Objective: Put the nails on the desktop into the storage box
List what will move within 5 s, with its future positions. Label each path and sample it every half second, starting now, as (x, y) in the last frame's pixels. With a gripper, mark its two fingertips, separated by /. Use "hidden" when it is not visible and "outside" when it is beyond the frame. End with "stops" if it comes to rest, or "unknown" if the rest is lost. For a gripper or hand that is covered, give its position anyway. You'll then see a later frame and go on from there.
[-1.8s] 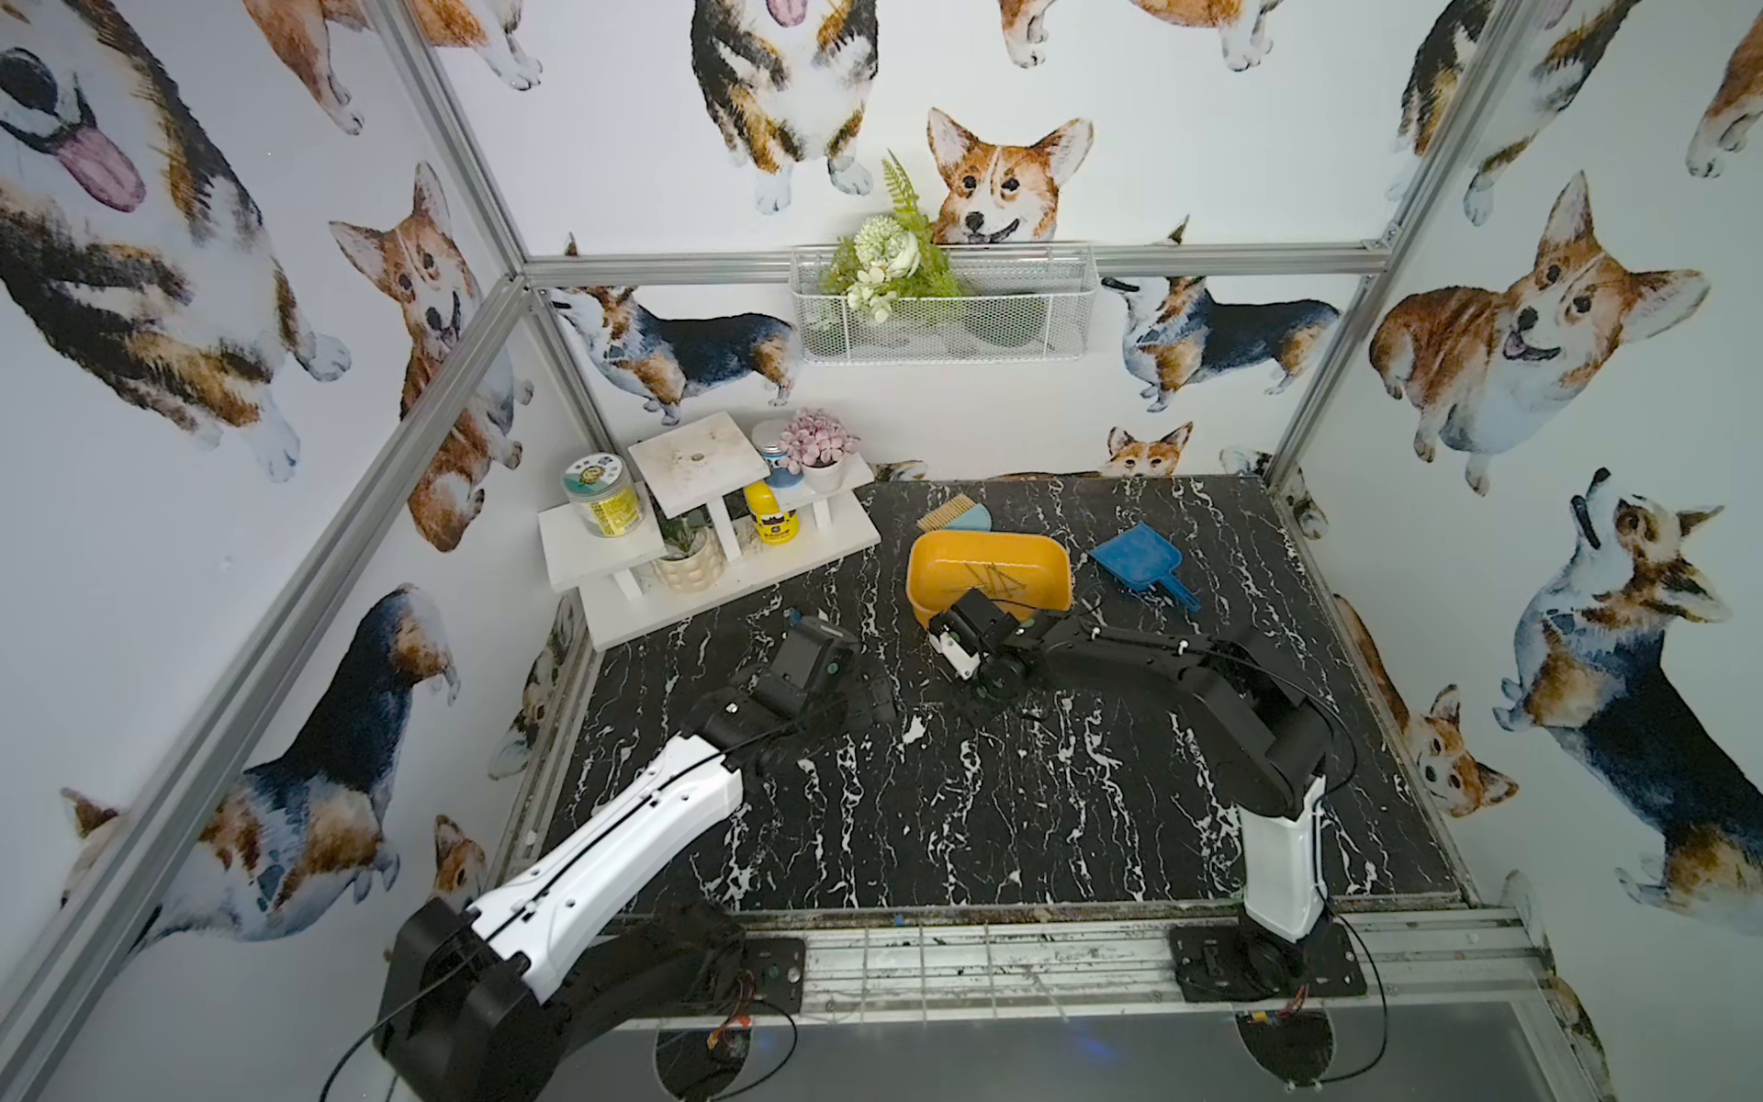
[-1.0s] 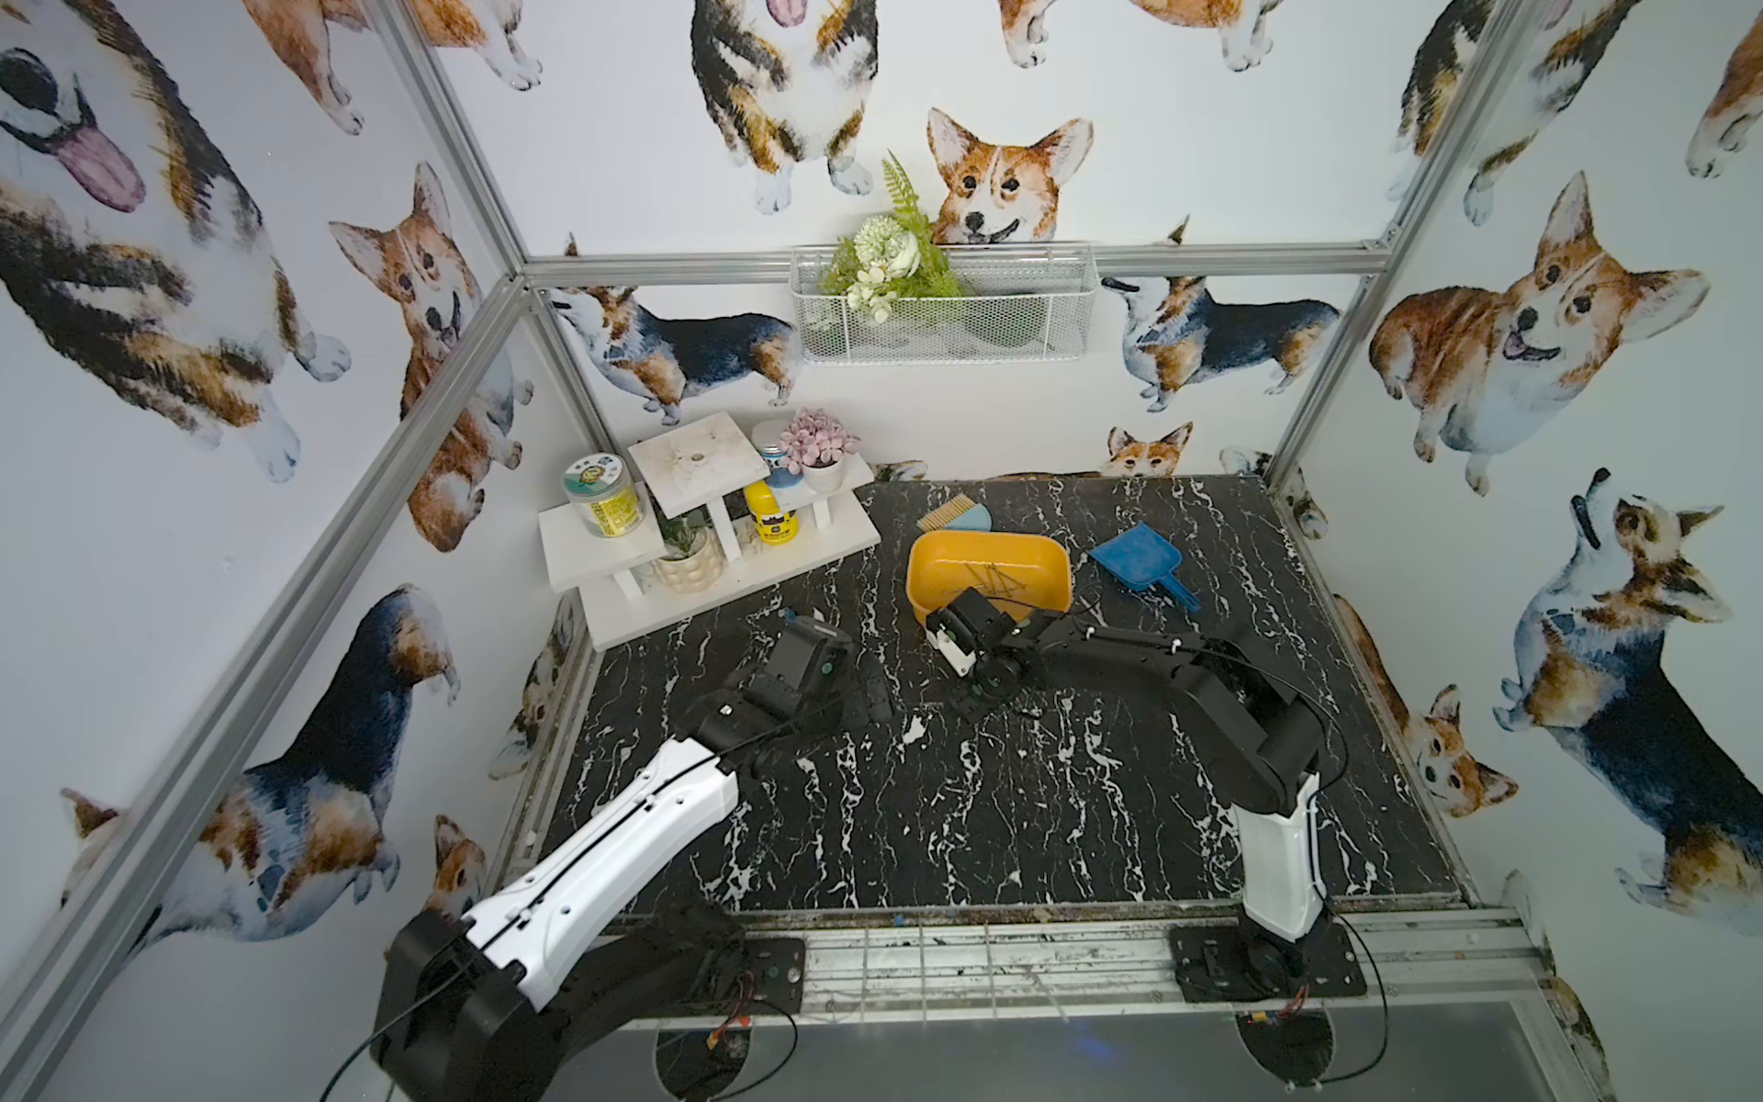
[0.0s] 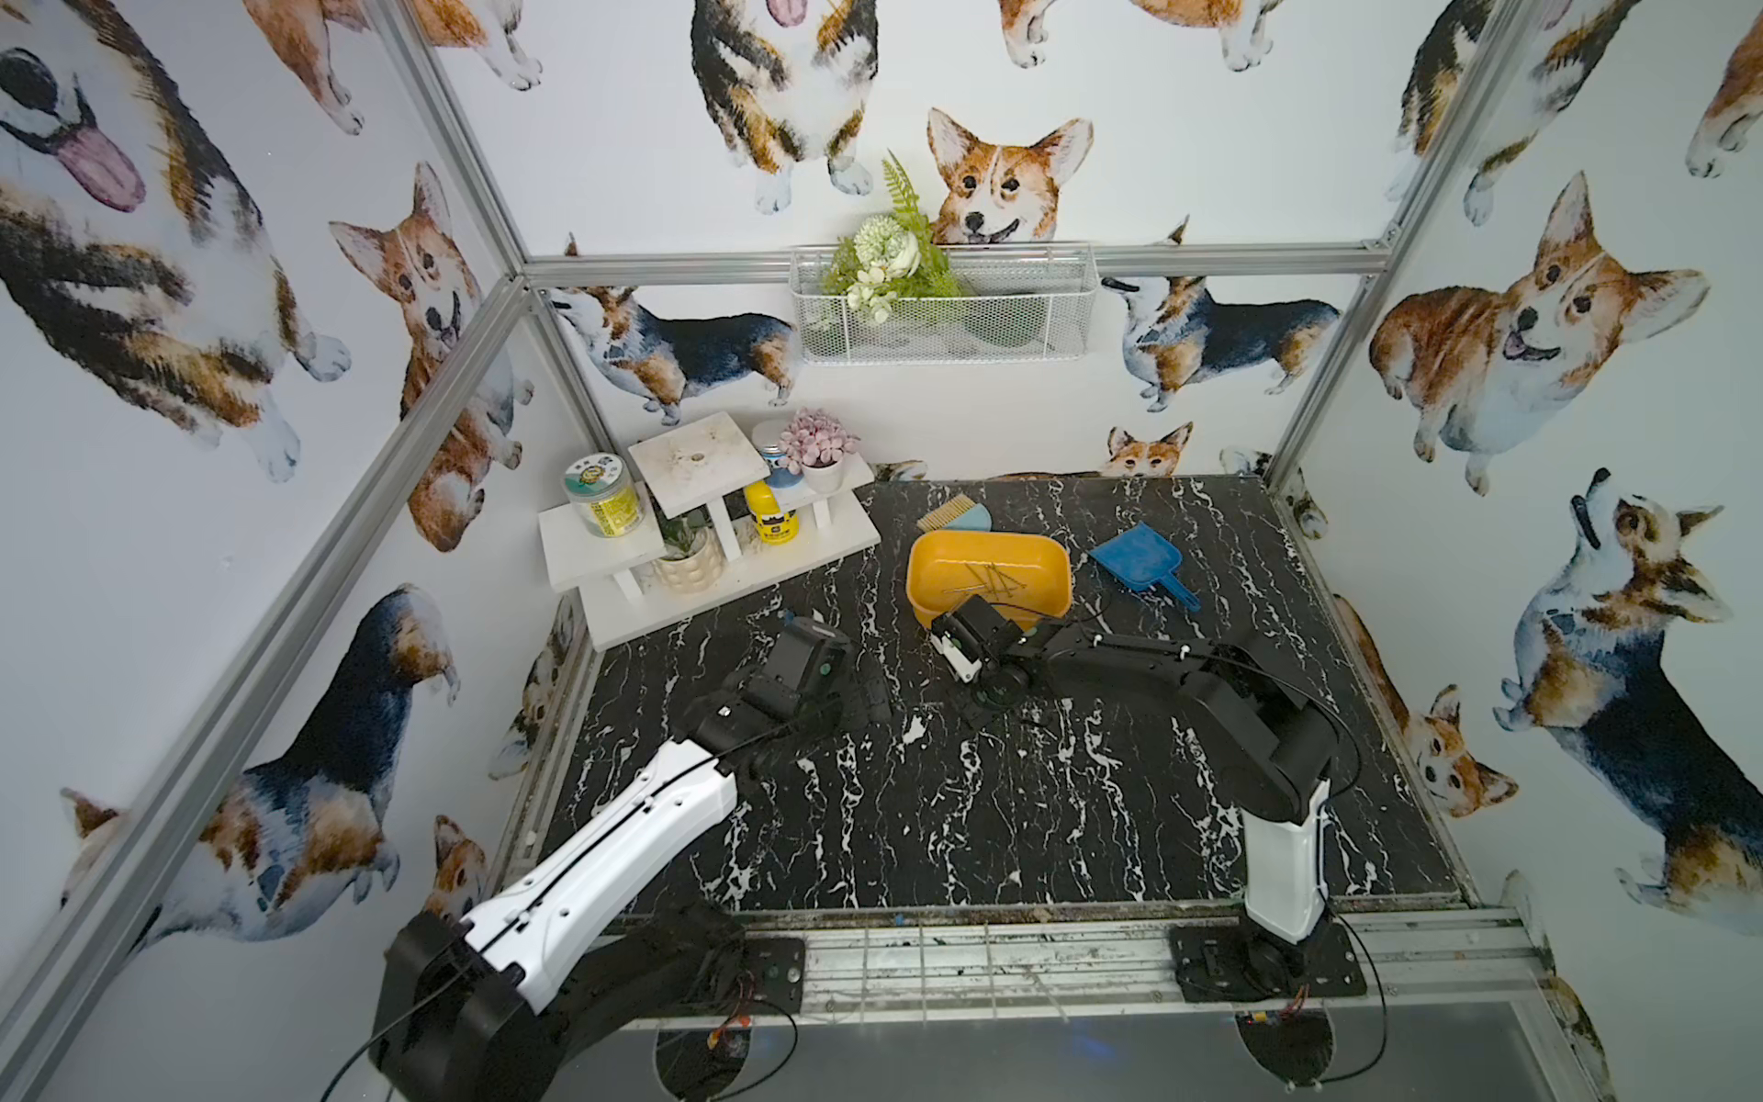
metal nail: (959, 711) (965, 713) (970, 654) (970, 602) stops
left gripper: (887, 719)/(881, 689) (887, 719)/(881, 689) (892, 708)/(886, 678) (897, 696)/(892, 666) (904, 686)/(899, 656) (915, 675)/(909, 645) (912, 686)/(906, 656) stops
right gripper: (964, 711)/(975, 722) (971, 711)/(980, 720) (980, 653)/(989, 661) (982, 601)/(991, 611) (981, 590)/(994, 604) (1017, 639)/(1033, 656) (1003, 678)/(1019, 694) (998, 682)/(1012, 699) (995, 683)/(1009, 700) (997, 688)/(1008, 702) (1002, 700)/(1010, 709)

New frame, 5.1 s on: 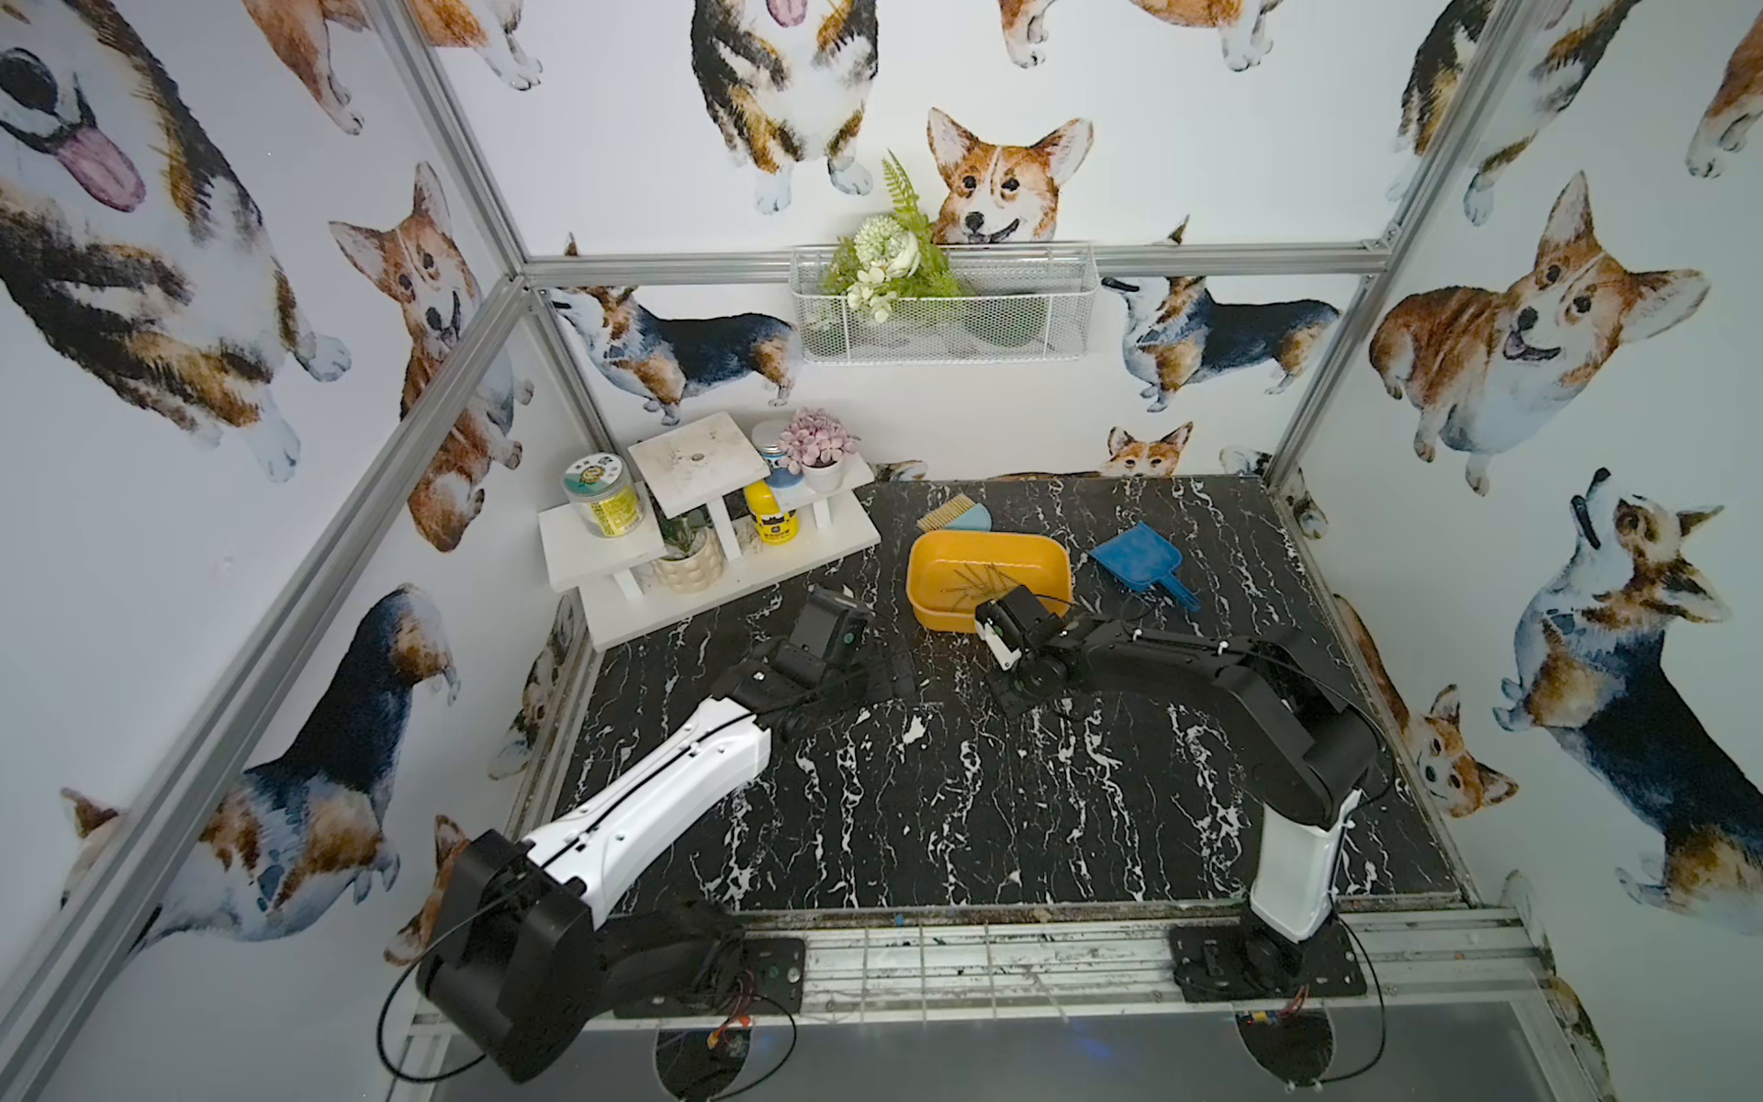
metal nail: (1003, 700) (1005, 703) (988, 623) (980, 589) stops
left gripper: (912, 689)/(906, 658) (912, 689)/(906, 658) (912, 686)/(906, 656) (913, 686)/(908, 656) (916, 686)/(911, 656) (927, 676)/(922, 646) (923, 680)/(917, 650) (917, 683)/(912, 653) (915, 683)/(909, 653) (901, 658)/(895, 631) (934, 598)/(928, 576)
right gripper: (1003, 703)/(1011, 711) (1008, 700)/(1017, 708) (995, 618)/(1004, 627) (998, 602)/(1010, 614) (1035, 652)/(1048, 669) (1054, 682)/(1071, 702) (1036, 678)/(1052, 697) (1017, 661)/(1030, 678) (1008, 647)/(1022, 664) (1011, 647)/(1025, 664) (1036, 639)/(1050, 658)

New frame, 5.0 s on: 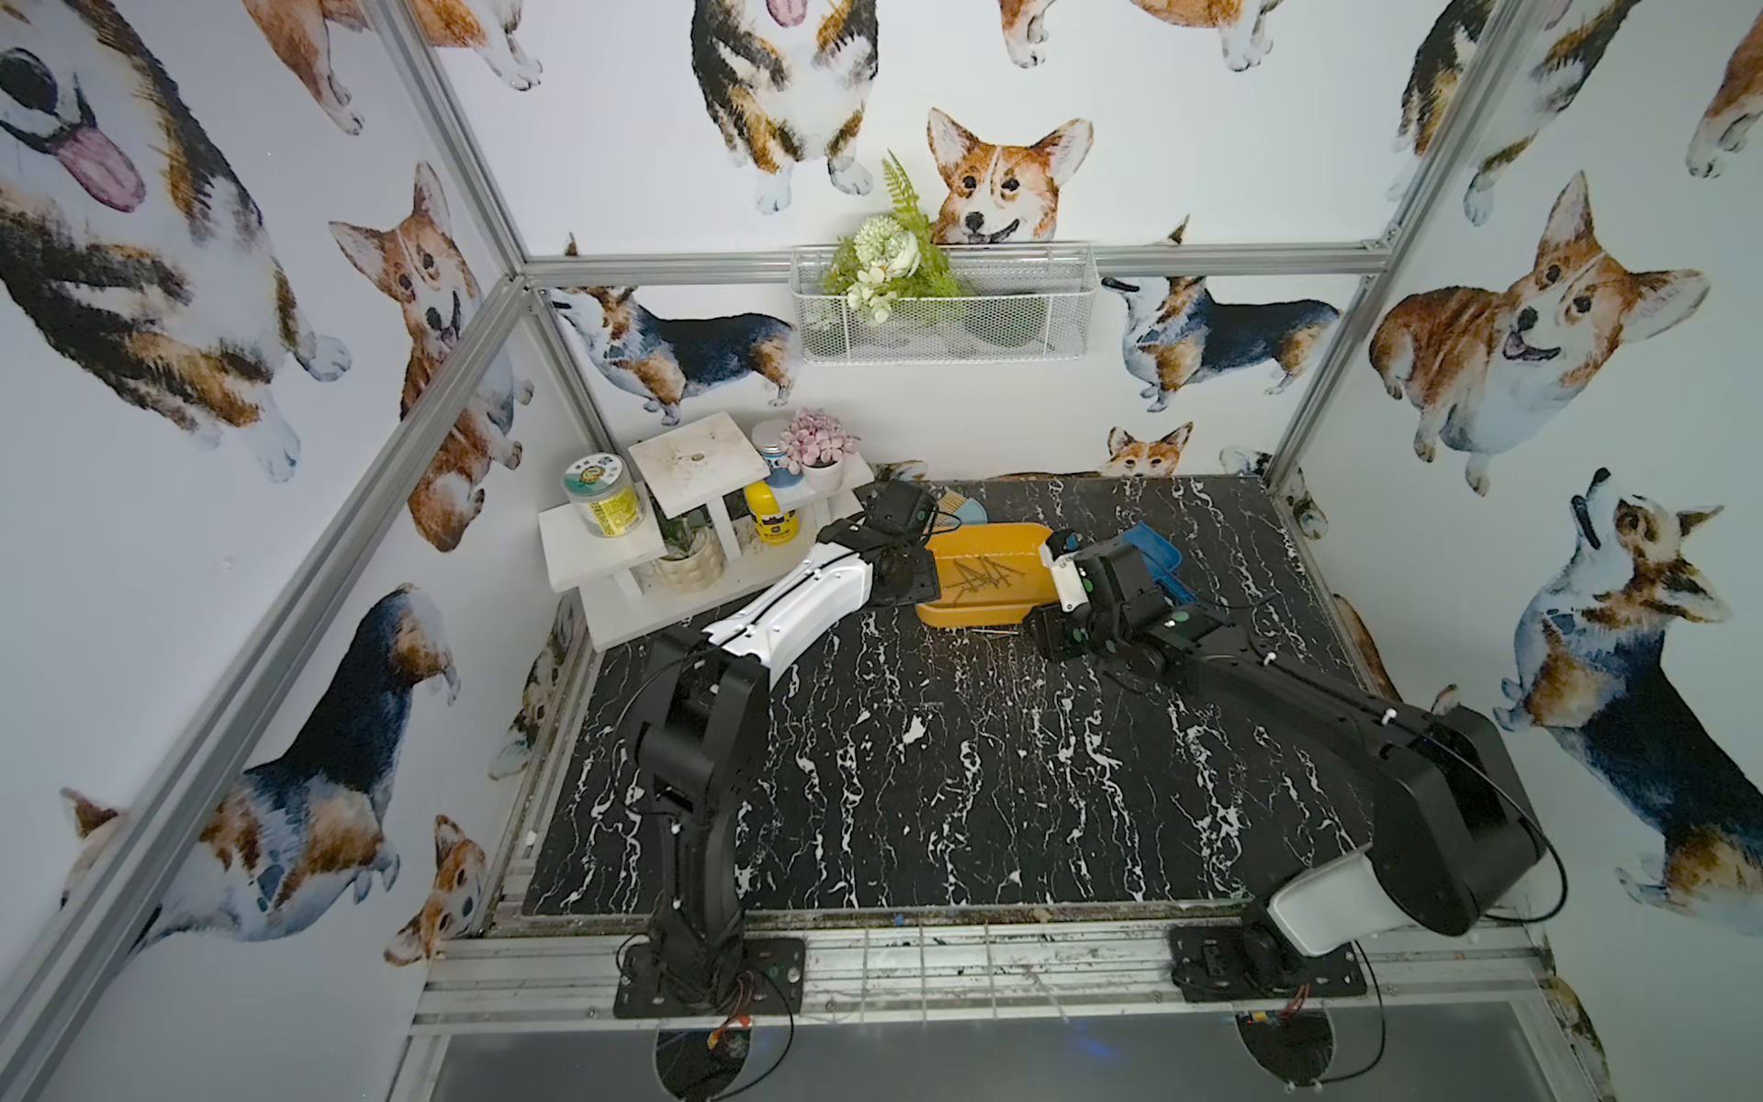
yellow storage box: (989, 573) (989, 573) (991, 573) (996, 569) (963, 605) (921, 651) (896, 671) (884, 674) stops
metal nail: (967, 581) (967, 581) (969, 581) (974, 577) (968, 613) (959, 659) (943, 680) (922, 683) stops
metal nail: (986, 579) (986, 579) (988, 579) (993, 574) (983, 609) (970, 654) (955, 672) (940, 672) stops
left gripper: (934, 598)/(928, 576) (938, 579)/(947, 564) (942, 578)/(953, 564) (942, 570)/(953, 556) (899, 614)/(911, 600) (845, 671)/(858, 657) (824, 686)/(829, 668) (824, 672)/(815, 646) (824, 677)/(813, 648) (824, 686)/(813, 655) (824, 695)/(813, 662)
right gripper: (1036, 639)/(1050, 658) (1059, 653)/(1075, 679) (1063, 665)/(1082, 694) (1070, 678)/(1089, 708) (1068, 665)/(1084, 693) (1063, 647)/(1075, 670) (1051, 631)/(1061, 652) (1036, 617)/(1045, 637) stops

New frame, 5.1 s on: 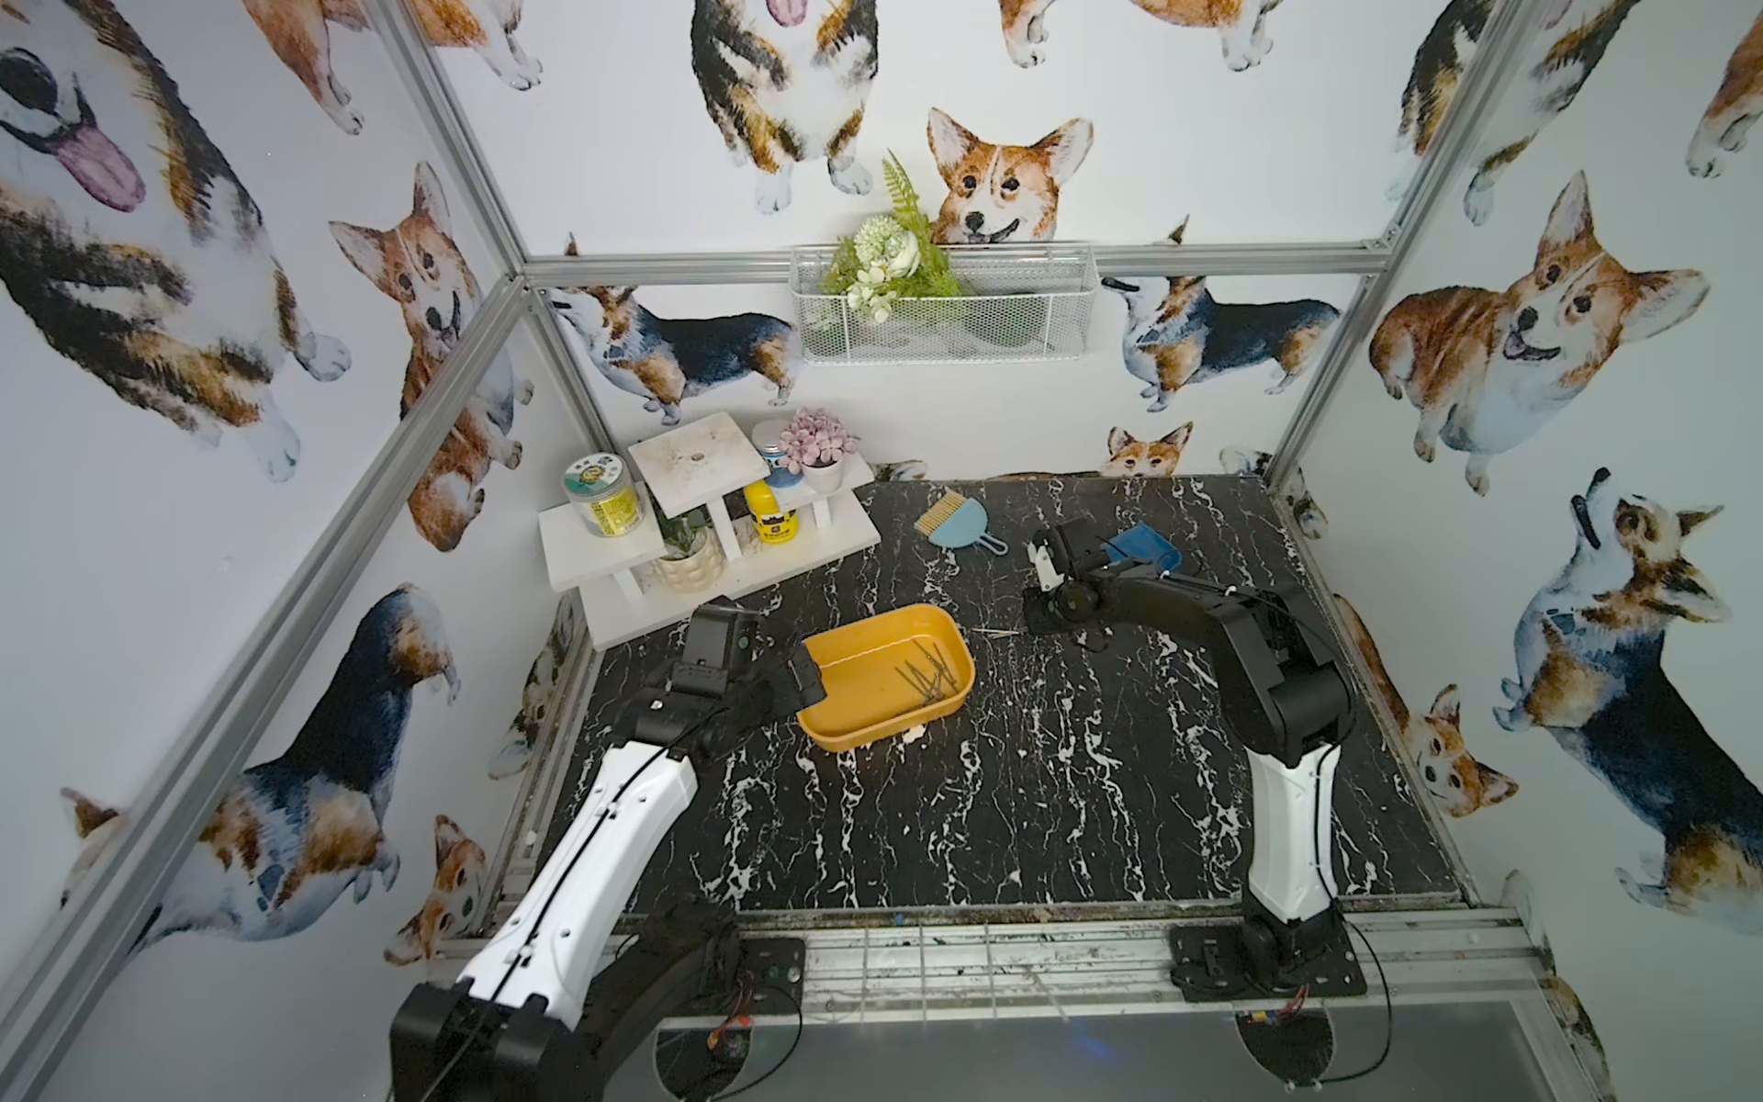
metal nail: (1011, 631) (1011, 631) (1019, 636) (1019, 636) (1017, 636) (1013, 636) (1015, 641) (1029, 640) (1024, 626) (986, 624) (904, 649)
right gripper: (1025, 614)/(1033, 634) (1027, 625)/(1036, 642) (1047, 625)/(1052, 642) (1044, 639)/(1050, 658) (1033, 634)/(1041, 650) (1030, 634)/(1036, 649) (1033, 637)/(1039, 649) (1050, 638)/(1055, 647) (1047, 628)/(1050, 639) (1002, 624)/(1008, 635) (923, 639)/(931, 651)

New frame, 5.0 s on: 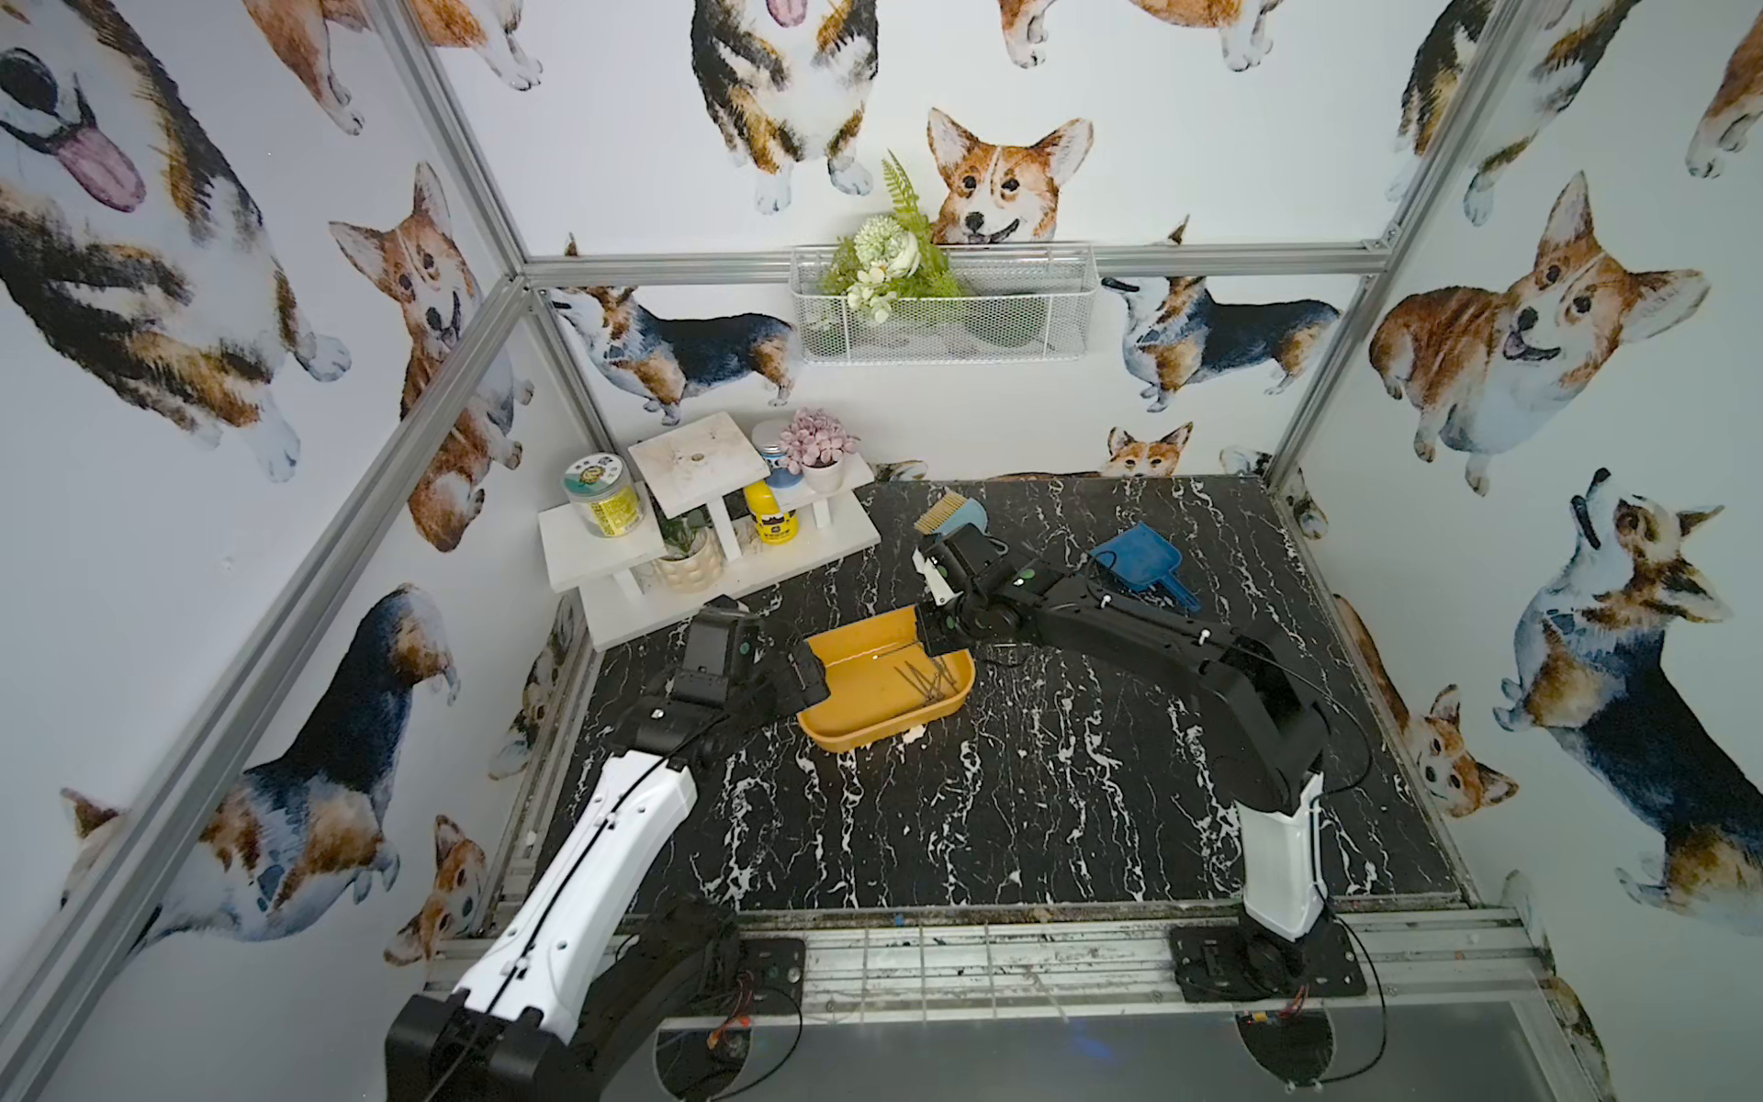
metal nail: (906, 647) (876, 667) (876, 667) hidden hidden hidden hidden hidden hidden hidden hidden
metal nail: (1019, 645) (1019, 645) (1019, 645) (1019, 645) (1019, 645) (1019, 645) (1019, 645) (1019, 645) (1019, 645) (1025, 631) (965, 632)
left gripper: (829, 694)/(818, 661) (840, 658)/(829, 625) (915, 652)/(910, 619) (964, 675)/(961, 642) (954, 687)/(949, 646) (950, 690)/(948, 648) (950, 692)/(947, 651) (948, 694)/(945, 653) (948, 694)/(945, 653) (948, 694)/(945, 653) (906, 699)/(901, 657)
right gripper: (923, 642)/(931, 653) (926, 603)/(937, 623) (1025, 598)/(1035, 617) (1066, 631)/(1074, 650) (1041, 629)/(1050, 648) (1035, 627)/(1043, 646) (1033, 633)/(1040, 649) (1033, 637)/(1039, 653) (1033, 642)/(1039, 653) (1041, 631)/(1047, 642) (984, 628)/(990, 640)

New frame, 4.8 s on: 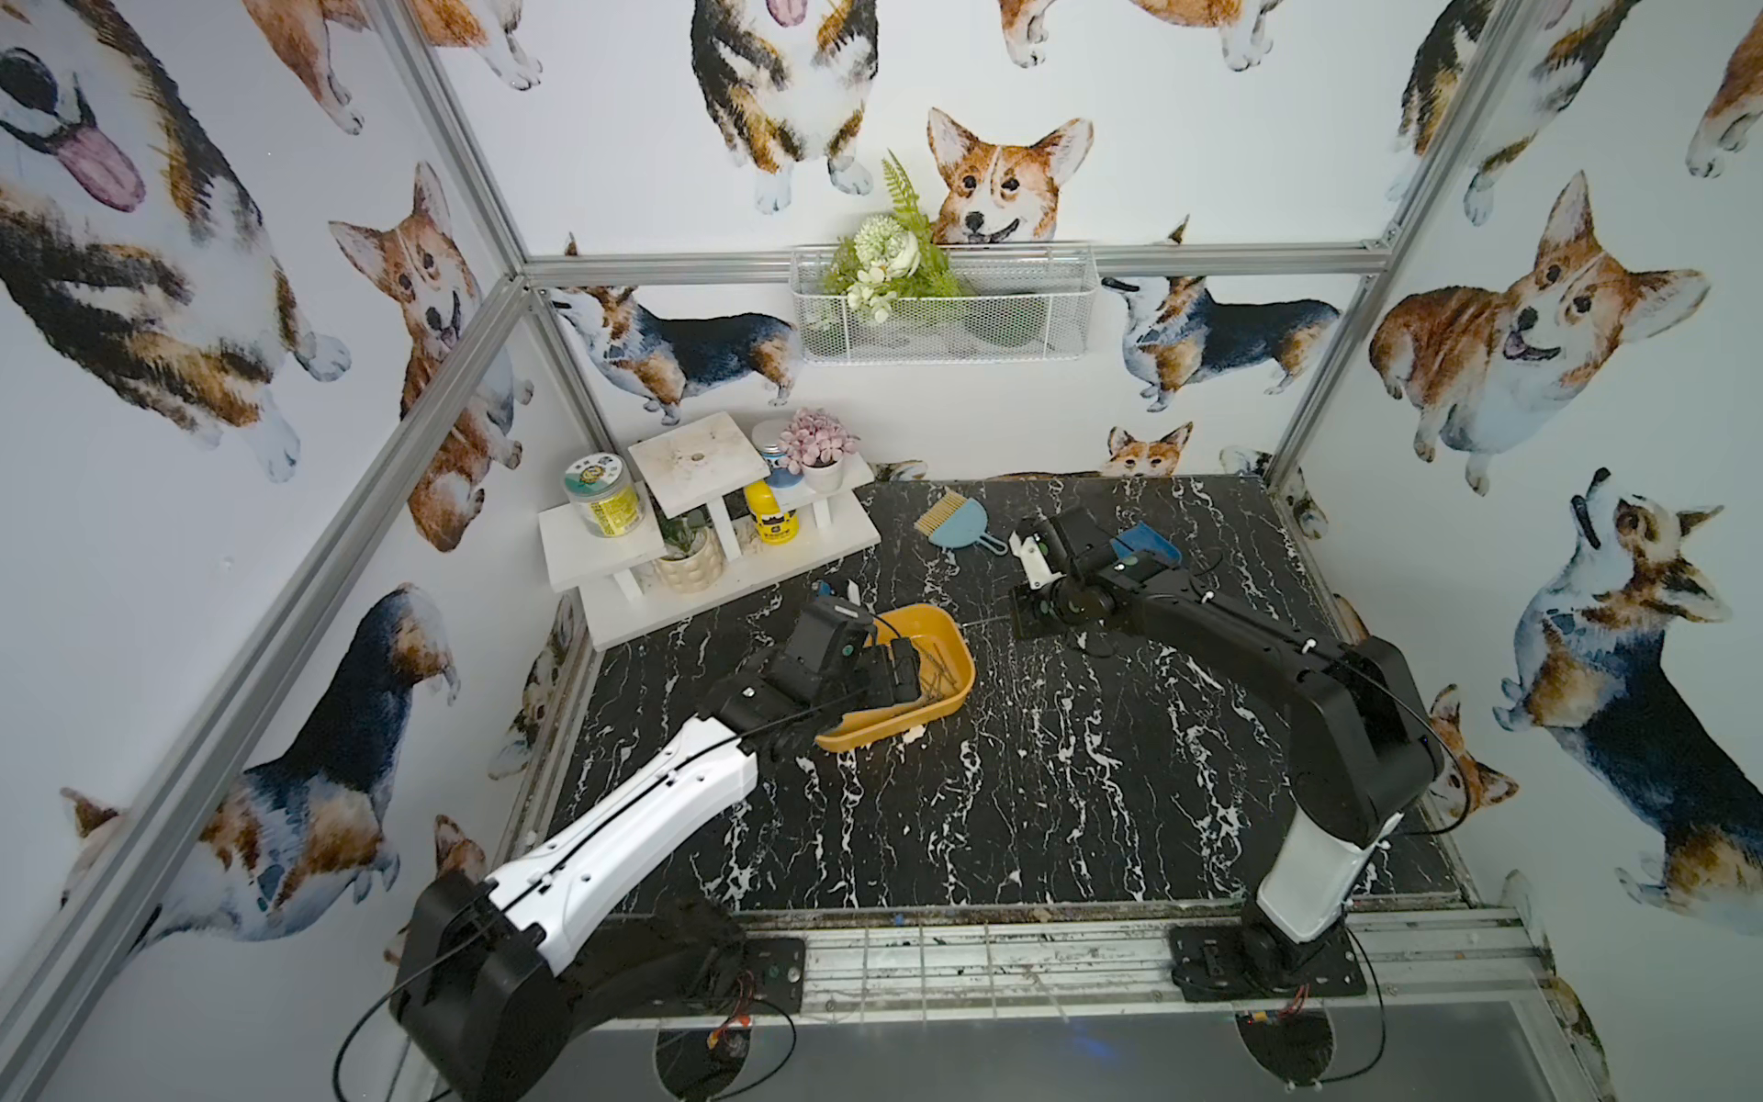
metal nail: (995, 623) (906, 650) (912, 669) stops
metal nail: (1022, 620) hidden (1022, 620) (1022, 620) (1022, 620) (1022, 620) (1022, 617) (1010, 606) (959, 620) (904, 650) (920, 656)
left gripper: (920, 694)/(915, 653) (879, 708)/(873, 664) (881, 703)/(876, 661) (900, 683)/(894, 641) (906, 681)/(900, 640) (904, 686)/(899, 645) (904, 689)/(898, 647) (900, 690)/(895, 647) (880, 697)/(874, 653) (846, 703)/(840, 658) (752, 692)/(738, 656)
right gripper: (1014, 623)/(1019, 634) (923, 639)/(931, 653) (1003, 576)/(1014, 595) (1048, 597)/(1056, 615) (1041, 604)/(1049, 620) (1038, 609)/(1044, 622) (1037, 611)/(1042, 622) (1028, 604)/(1033, 615) (979, 620)/(986, 631) (917, 639)/(931, 658) (1055, 579)/(1069, 612)

